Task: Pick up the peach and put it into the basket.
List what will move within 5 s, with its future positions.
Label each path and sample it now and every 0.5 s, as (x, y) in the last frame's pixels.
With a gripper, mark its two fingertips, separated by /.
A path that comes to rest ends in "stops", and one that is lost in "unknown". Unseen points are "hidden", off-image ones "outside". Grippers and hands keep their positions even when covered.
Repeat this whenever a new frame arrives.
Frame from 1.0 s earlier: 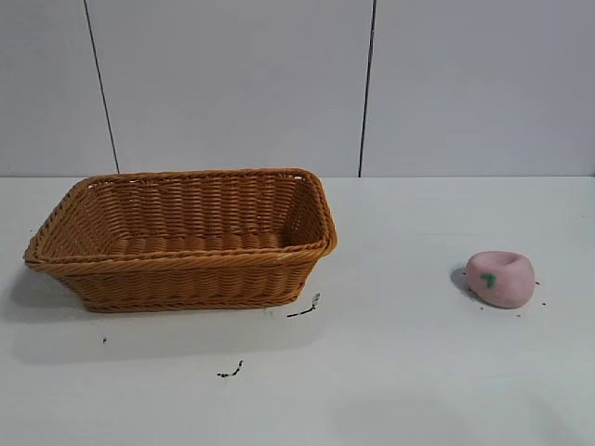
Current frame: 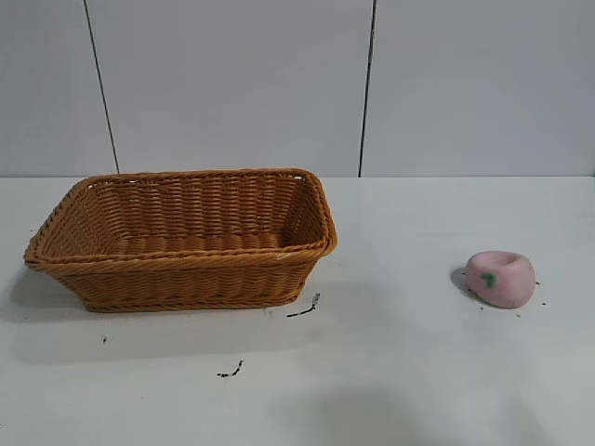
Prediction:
pink peach: (500, 279) (500, 279) (500, 279) (500, 279) (501, 278) (505, 274) (515, 183) (453, 82) (295, 117) (237, 208) (213, 237)
black robot gripper: outside outside outside (460, 269)/(546, 267) (460, 282)/(537, 277) (486, 276)/(519, 264) (505, 186)/(526, 170) (442, 85)/(464, 65) (287, 122)/(308, 99) (230, 213)/(248, 193) (182, 201)/(249, 179)

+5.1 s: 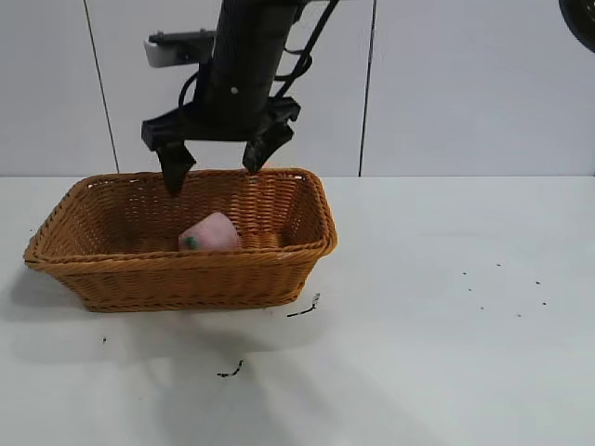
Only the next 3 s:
black robot gripper: (174, 194)/(251, 173) (248, 127)/(328, 112) (386, 89)/(466, 83) (456, 41)/(540, 40) outside outside outside

